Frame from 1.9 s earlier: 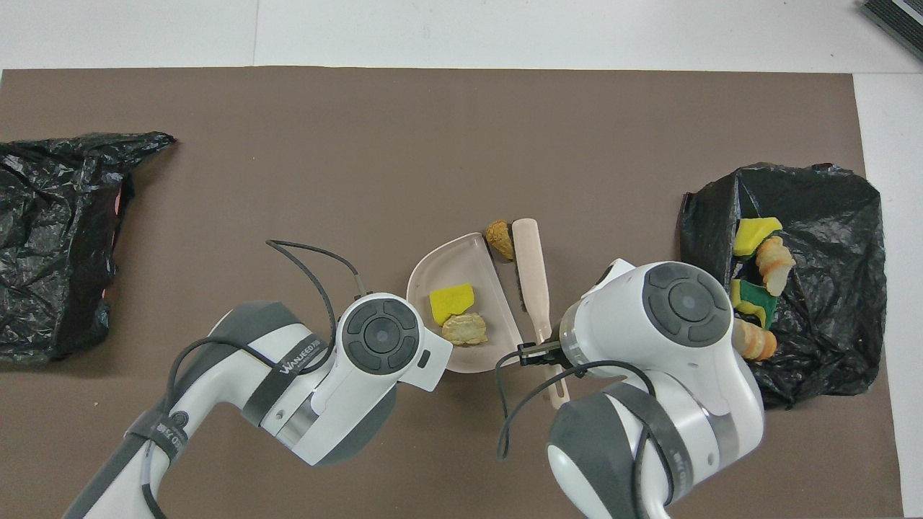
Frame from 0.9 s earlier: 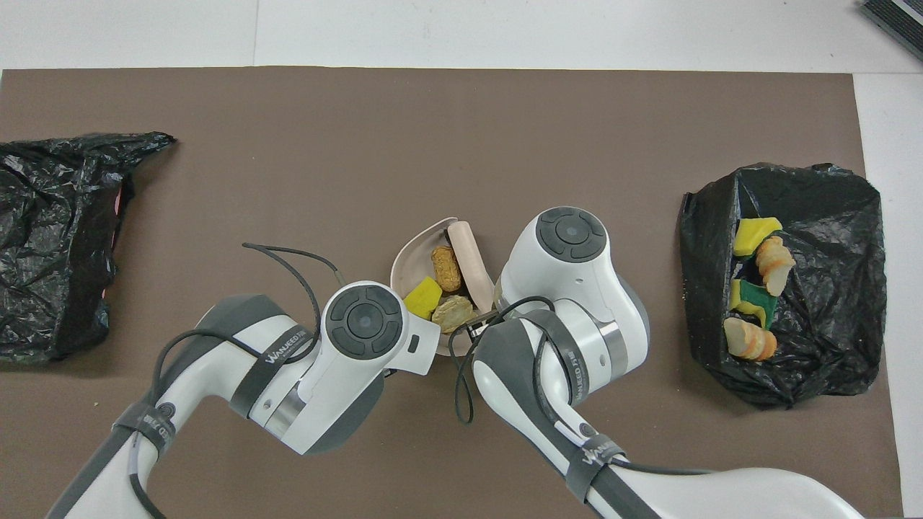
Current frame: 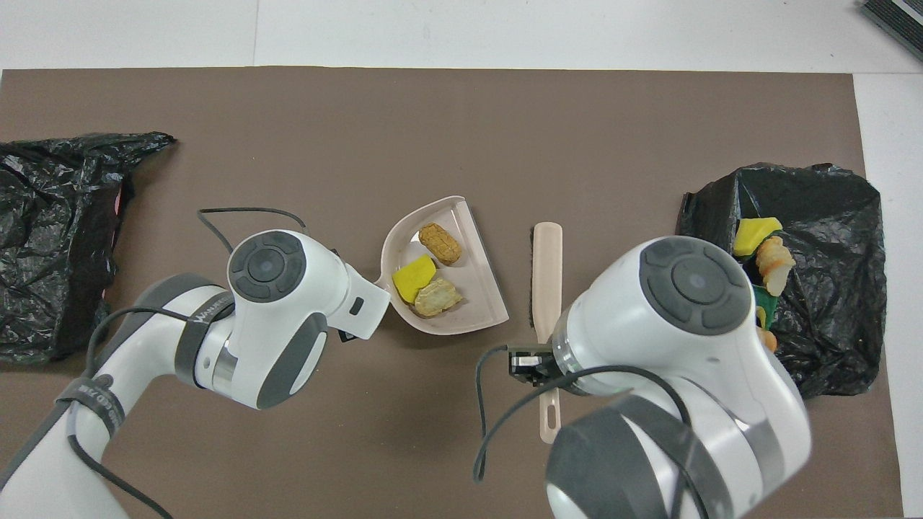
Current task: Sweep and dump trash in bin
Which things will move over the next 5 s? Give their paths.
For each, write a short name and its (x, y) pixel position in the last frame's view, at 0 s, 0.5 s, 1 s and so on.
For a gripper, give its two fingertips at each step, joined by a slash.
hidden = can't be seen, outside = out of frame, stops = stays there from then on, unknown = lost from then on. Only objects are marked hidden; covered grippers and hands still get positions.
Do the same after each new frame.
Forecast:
beige dustpan: (431, 272) (396, 238) (259, 200) (153, 214) (45, 239) (21, 209) (1, 185) hidden hidden hidden (14, 228)
beige hand brush: (548, 326) (572, 399) (479, 418) (454, 425) stops
yellow sponge piece: (414, 275) (376, 239) (245, 200) (140, 212) (29, 242) hidden hidden hidden hidden hidden hidden
orange-brown bread piece: (440, 242) (408, 212) (282, 175) (179, 186) (71, 216) (61, 211) (56, 208) (62, 211) (62, 211) (62, 211) hidden
pale bread piece: (437, 297) (396, 265) (259, 231) (154, 243) (41, 272) (25, 270) (14, 256) (16, 227) (13, 228) (13, 228) hidden
robot's left gripper: (320, 270)/(317, 252) (249, 228)/(249, 208) (159, 215)/(160, 194) (31, 230)/(33, 209) outside outside outside outside outside outside outside
robot's right gripper: (585, 455)/(565, 455) (538, 469)/(520, 470) (487, 464)/(471, 465) (465, 469)/(449, 470) (465, 462)/(440, 463) (476, 438)/(415, 443) (529, 415)/(462, 419) (651, 352)/(582, 351) (734, 320)/(659, 320) (814, 294)/(733, 285) (839, 288)/(758, 275)

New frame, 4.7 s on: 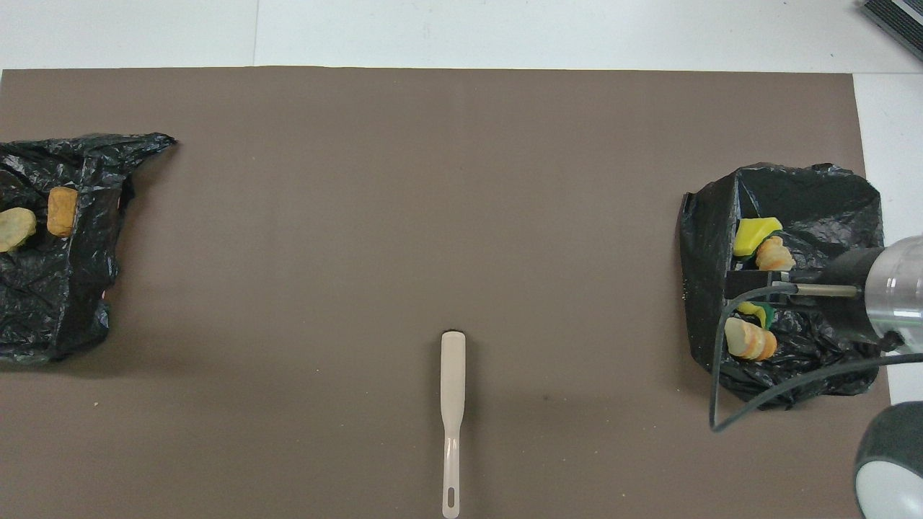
beige dustpan: hidden (15, 228) (197, 246) (307, 242) (401, 232) (443, 235) (462, 241) stops
robot's left gripper: outside outside (82, 271)/(78, 247) (251, 309)/(236, 291) (383, 313)/(363, 304) (446, 306)/(428, 301) (460, 295)/(425, 287) (387, 237)/(330, 234) (297, 210)/(238, 200) (172, 209)/(105, 201) (104, 228)/(31, 232)
robot's right gripper: (825, 291)/(744, 281) (838, 287)/(757, 275) (883, 265)/(803, 255) (888, 247)/(807, 236) stops

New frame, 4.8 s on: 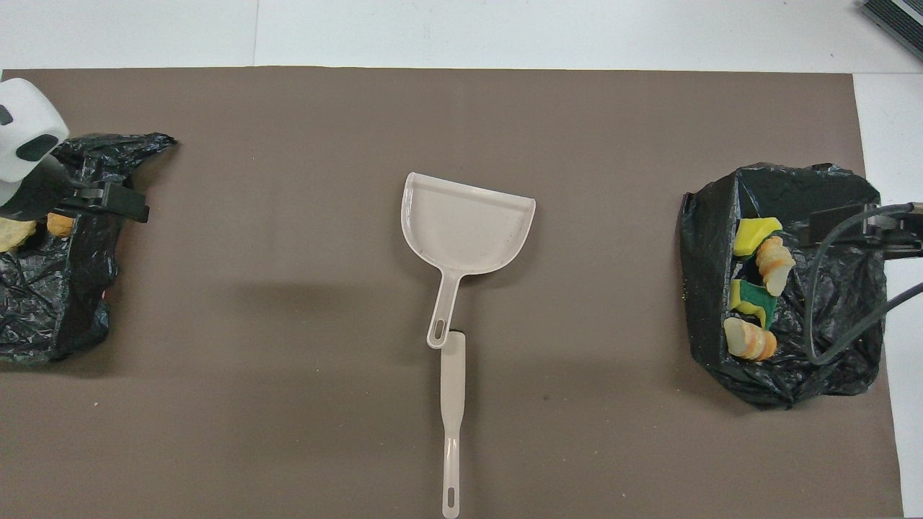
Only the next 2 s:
robot's left gripper: (112, 220)/(42, 219) (87, 246)/(10, 251) (88, 253)/(7, 253) (91, 260)/(8, 257) (91, 260)/(8, 257)

